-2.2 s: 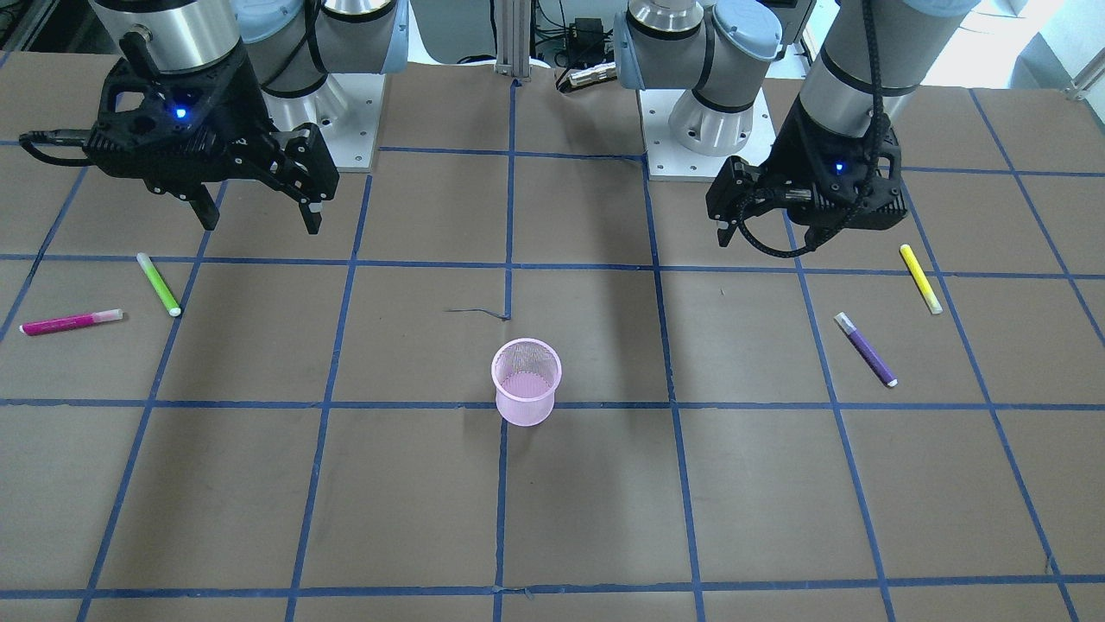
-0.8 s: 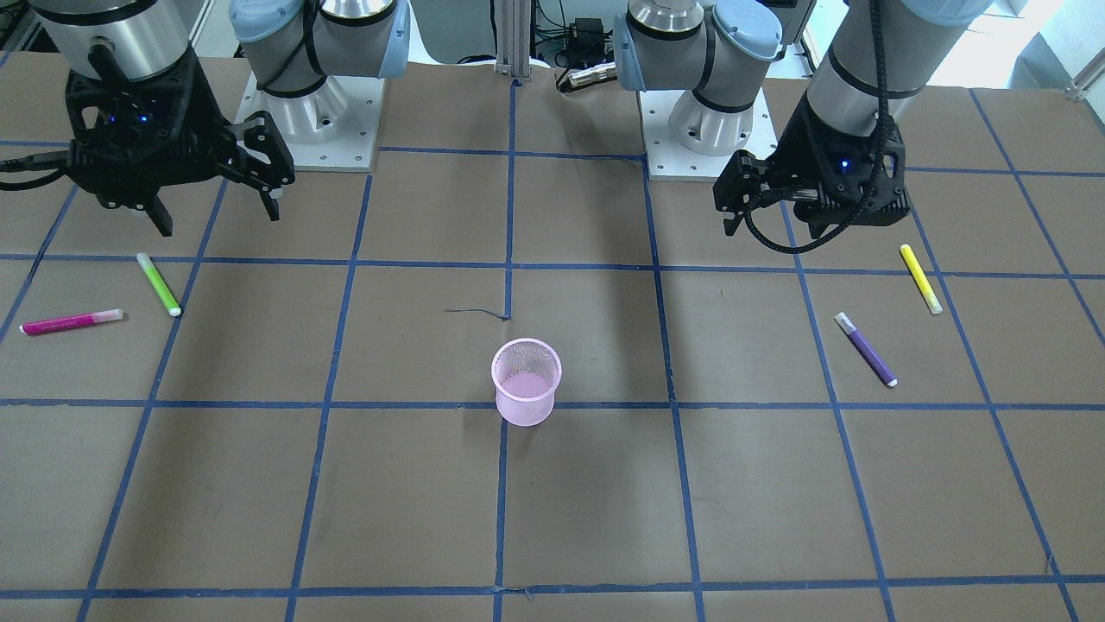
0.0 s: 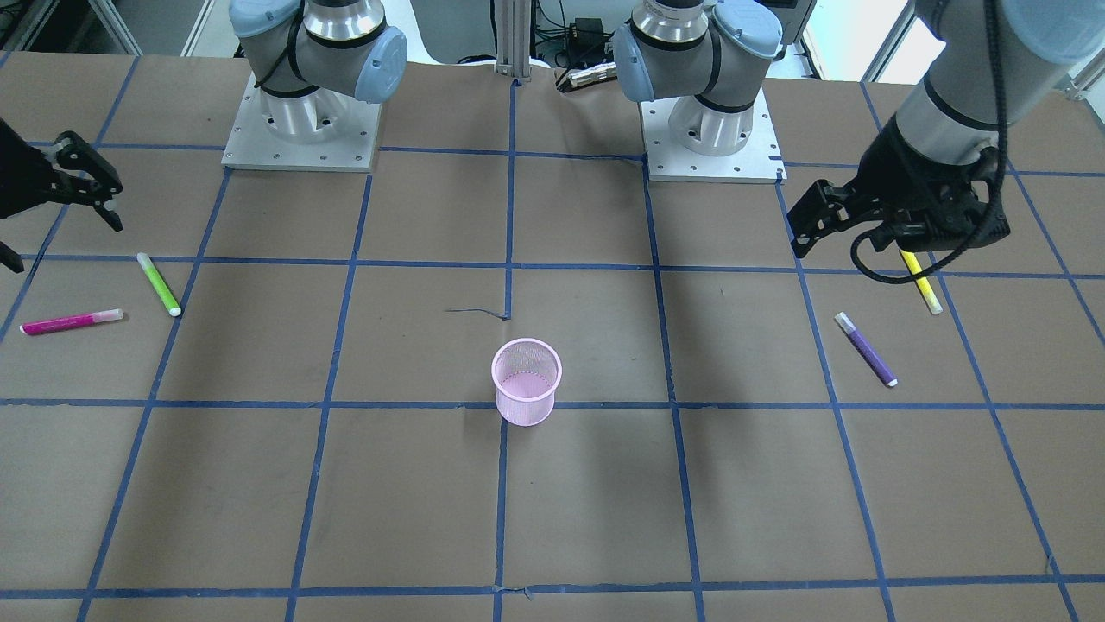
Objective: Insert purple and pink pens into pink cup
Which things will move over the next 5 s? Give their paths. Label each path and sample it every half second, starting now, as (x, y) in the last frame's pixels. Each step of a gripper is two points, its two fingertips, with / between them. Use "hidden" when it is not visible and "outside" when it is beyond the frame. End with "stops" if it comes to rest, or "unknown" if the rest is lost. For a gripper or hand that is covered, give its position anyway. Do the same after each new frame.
pink pen: (71, 321) (71, 321) (71, 321) (71, 321) (71, 321) (71, 322) (70, 324) (69, 326) (66, 320) (80, 316) (204, 324)
purple pen: (865, 349) (865, 349) (865, 349) (865, 349) (865, 349) (865, 349) (865, 349) (865, 349) (881, 348) (906, 347) (911, 347)
robot's left gripper: (869, 247)/(798, 253) (921, 281)/(859, 297) (938, 311)/(886, 332) (941, 340)/(891, 360) (932, 352)/(885, 369) (920, 363)/(876, 380) (906, 367)/(870, 383) (895, 373)/(871, 383) (892, 377)/(883, 381) (928, 376)/(918, 380) (943, 378)/(932, 381)
robot's right gripper: (115, 227)/(23, 263) (45, 234)/outside (12, 254)/outside (16, 277)/outside (37, 291)/(24, 341) (55, 301)/(47, 343) (60, 313)/(55, 339) (54, 326)/(52, 335) (38, 324)/(34, 333) (51, 310)/(47, 321) (172, 318)/(169, 330)

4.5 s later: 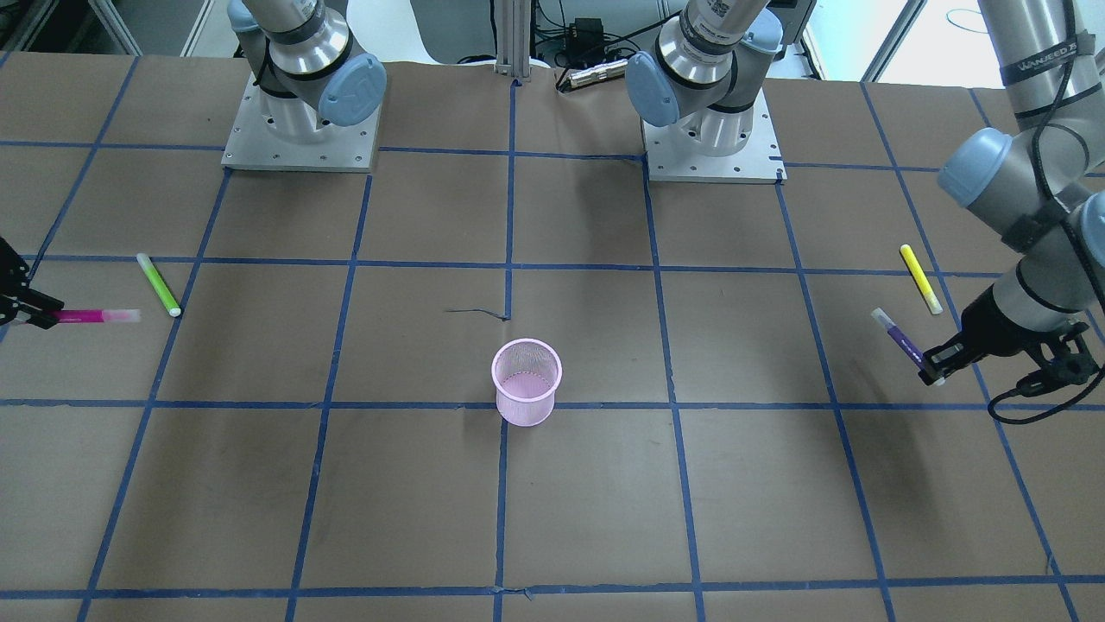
pink pen: (83, 316) (210, 324) (337, 333) (445, 339) (491, 343) (513, 371) stops
purple pen: (908, 347) (911, 347) (913, 346) (915, 346) (913, 347) (912, 347) (850, 357) (771, 369) (693, 381) (635, 379) (582, 372)
robot's left gripper: (930, 376)/(920, 380) (943, 378)/(932, 381) (943, 377)/(932, 380) (942, 377)/(931, 380) (940, 379)/(929, 382) (939, 379)/(928, 382) (938, 379)/(926, 383) (868, 403)/(855, 407) (734, 418)/(721, 421) (643, 397)/(629, 401) (594, 397)/(580, 401)
robot's right gripper: (55, 310)/(51, 322) (178, 318)/(174, 331) (324, 324)/(321, 336) (444, 325)/(443, 336) (484, 332)/(485, 342) (489, 348)/(490, 358) (477, 335)/(478, 376) (395, 307)/(369, 365) (312, 247)/(247, 302) (315, 212)/(220, 238) (317, 207)/(224, 205)

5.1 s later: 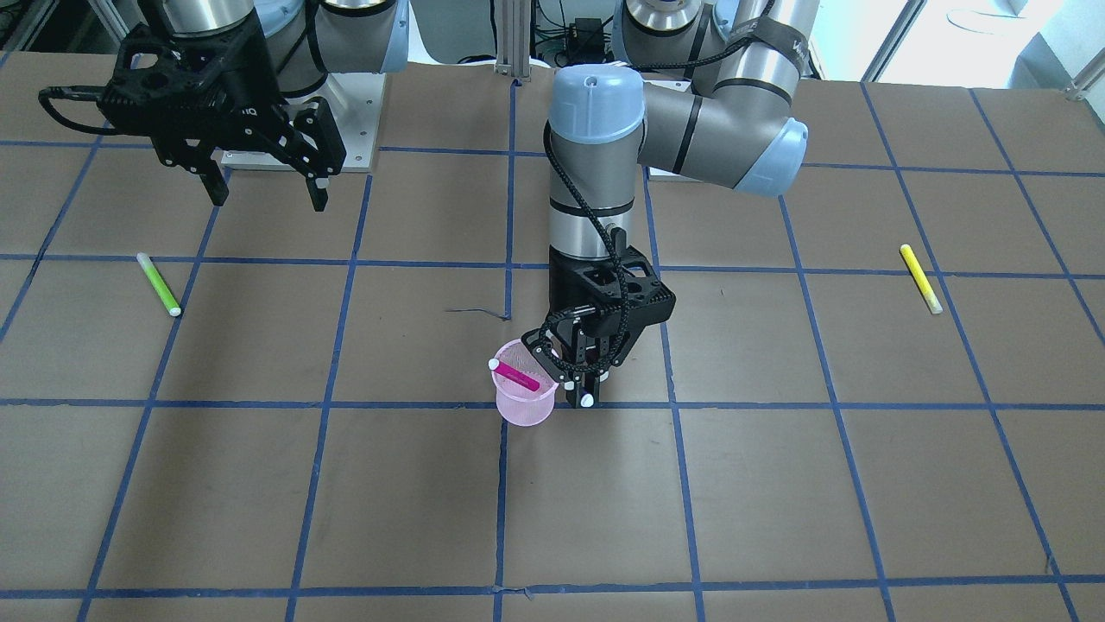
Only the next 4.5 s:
purple pen: (575, 371) (561, 376) (553, 376) (547, 378) (540, 383) stops
robot's left gripper: (590, 399)/(577, 403) (571, 404)/(558, 408) (567, 400)/(554, 404) (560, 395)/(546, 400) (577, 381)/(517, 399) (610, 389)/(541, 406) (717, 365)/(641, 373) (820, 316)/(740, 323) (824, 278)/(744, 282) (812, 255)/(733, 255)

